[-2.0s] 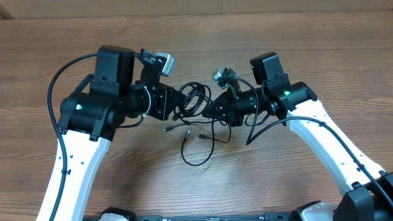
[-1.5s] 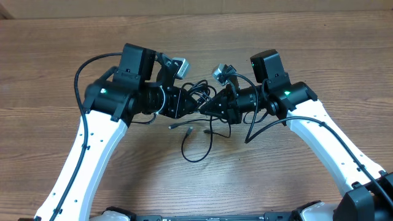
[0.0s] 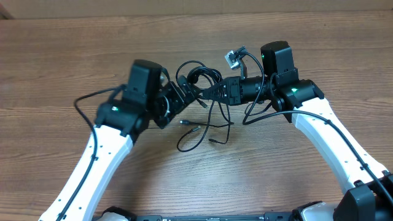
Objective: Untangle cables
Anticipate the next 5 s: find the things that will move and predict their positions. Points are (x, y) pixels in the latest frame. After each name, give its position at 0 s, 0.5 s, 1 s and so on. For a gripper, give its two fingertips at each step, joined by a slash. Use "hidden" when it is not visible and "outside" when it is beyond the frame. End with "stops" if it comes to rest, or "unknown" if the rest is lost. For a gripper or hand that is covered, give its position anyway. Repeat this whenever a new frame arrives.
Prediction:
tangled black cables: (202, 96) (202, 96) (204, 98) (204, 97) (204, 97) (198, 101) (197, 110) (198, 113) (195, 103) (193, 104) (193, 109)
robot's left gripper: (177, 111)/(199, 90) (186, 96)/(193, 87) (185, 98)/(195, 87) (191, 89)/(196, 83) (192, 87)/(192, 87) (179, 94)/(179, 94) (175, 104)/(175, 104) (186, 109)/(187, 109) (174, 111)/(198, 109) (175, 105)/(194, 94) (189, 101)/(189, 101)
robot's right gripper: (206, 95)/(206, 95) (205, 97)/(205, 97) (204, 100)/(204, 100) (204, 100)/(204, 100) (204, 101)/(204, 101) (212, 109)/(220, 108) (214, 113)/(229, 97) (210, 104)/(210, 103) (205, 91)/(205, 91) (203, 95)/(203, 95) (203, 101)/(203, 101)

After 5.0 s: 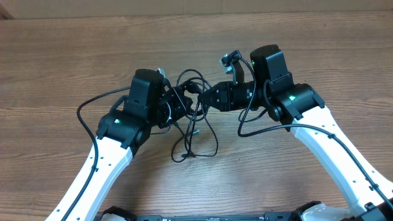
tangled black cables: (193, 109) (192, 120) (191, 120) (191, 122) (191, 124) (192, 128) (192, 130) (184, 126) (177, 122) stops
robot's left gripper: (189, 101)/(189, 101) (191, 106)/(191, 106) (185, 109)/(185, 109) (177, 103)/(177, 103) (184, 109)/(184, 109) (192, 116)/(192, 116) (186, 117)/(186, 117) (162, 102)/(162, 102) (161, 104)/(161, 104) stops
robot's right gripper: (203, 101)/(203, 101) (217, 113)/(222, 111) (229, 98)/(245, 95) (213, 100)/(223, 97) (201, 102)/(214, 90) (198, 114)/(204, 101) (205, 121)/(205, 121) (204, 142)/(204, 142) (205, 135)/(205, 125) (207, 134)/(208, 121) (207, 135)/(208, 120)

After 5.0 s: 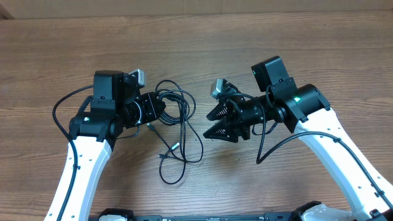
tangled black cables: (176, 122) (175, 126) (183, 131) (188, 133) (185, 134) (181, 133) (181, 132) (183, 133) (185, 132) (186, 135) (188, 141)
robot's left gripper: (164, 105)/(164, 105) (164, 109)/(164, 109) (175, 116)/(175, 116) (182, 118)/(182, 118) (185, 115)/(185, 115) (187, 112)/(187, 112) (183, 109)/(183, 109) (184, 109)/(184, 109) (189, 112)/(189, 112) (189, 103)/(190, 103) (173, 105)/(180, 101)
robot's right gripper: (207, 135)/(208, 120) (206, 140)/(209, 117) (203, 132)/(209, 104) (195, 117)/(199, 104) (198, 117)/(198, 117) (201, 124)/(201, 124) (209, 116)/(216, 108) (195, 128)/(203, 108) (195, 113)/(195, 111) (199, 121)/(199, 121) (203, 131)/(203, 131)

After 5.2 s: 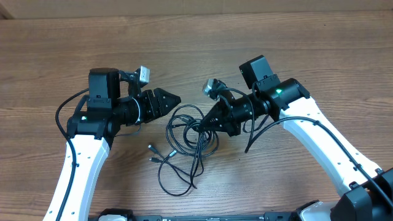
tangled black cables: (189, 142) (193, 126) (193, 120) (191, 115) (186, 116) (180, 120) (181, 122) (184, 124) (182, 125) (177, 122) (169, 116)
robot's left gripper: (168, 105)/(179, 99) (172, 111)/(182, 105) (168, 124)/(188, 114) (178, 118)/(198, 107) (196, 107)/(197, 107) (177, 110)/(177, 110) (180, 113)/(182, 113) (175, 120)/(191, 118) (185, 114)/(185, 114) (169, 113)/(169, 113) (163, 108)/(163, 108)
robot's right gripper: (200, 126)/(200, 126) (197, 98)/(197, 98) (198, 93)/(198, 93) (196, 95)/(196, 95) (196, 94)/(197, 94) (209, 100)/(221, 101) (211, 99)/(228, 99) (214, 96)/(234, 97) (214, 96)/(234, 97) (211, 105)/(234, 106) (190, 120)/(209, 118)

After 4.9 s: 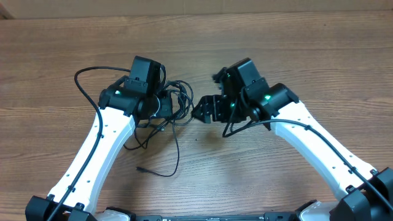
tangled black cables: (168, 115) (171, 119) (173, 122) (174, 126) (174, 129) (176, 127) (183, 123) (187, 131) (189, 133) stops
robot's left gripper: (164, 107)/(164, 107) (168, 112)/(168, 112) (175, 112)/(175, 112) (179, 117)/(180, 117) (173, 116)/(173, 116) (177, 107)/(177, 107) (179, 114)/(185, 115) (177, 116)/(187, 119) (179, 109)/(191, 113) (179, 117)/(191, 121) (175, 118)/(191, 123)
robot's right gripper: (195, 117)/(214, 116) (183, 109)/(205, 104) (194, 108)/(213, 102) (191, 109)/(199, 103) (195, 128)/(195, 128) (196, 131)/(196, 131) (198, 114)/(198, 114) (201, 112)/(201, 112) (205, 110)/(205, 109) (202, 111)/(202, 111) (198, 114)/(198, 114)

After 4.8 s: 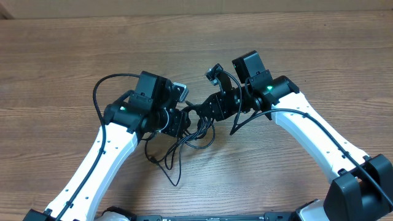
tangled black cables: (187, 135) (186, 135) (184, 131) (183, 126) (183, 124) (183, 123) (182, 122) (183, 119) (181, 118) (181, 115) (183, 119)
robot's left gripper: (176, 119)/(190, 123) (184, 121)/(184, 121) (180, 116)/(180, 116) (176, 113)/(177, 113) (172, 111)/(173, 111) (177, 112)/(177, 111) (178, 109)/(178, 108) (178, 107)/(178, 107) (174, 105)/(174, 105) (178, 103)/(178, 103) (179, 105)/(179, 105)
robot's right gripper: (200, 113)/(200, 113) (199, 116)/(199, 116) (213, 130)/(213, 130) (210, 134)/(217, 130) (194, 118)/(204, 113) (197, 110)/(205, 108) (197, 112)/(197, 112) (195, 110)/(202, 109) (192, 111)/(198, 111) (188, 111)/(198, 109) (196, 113)/(196, 113)

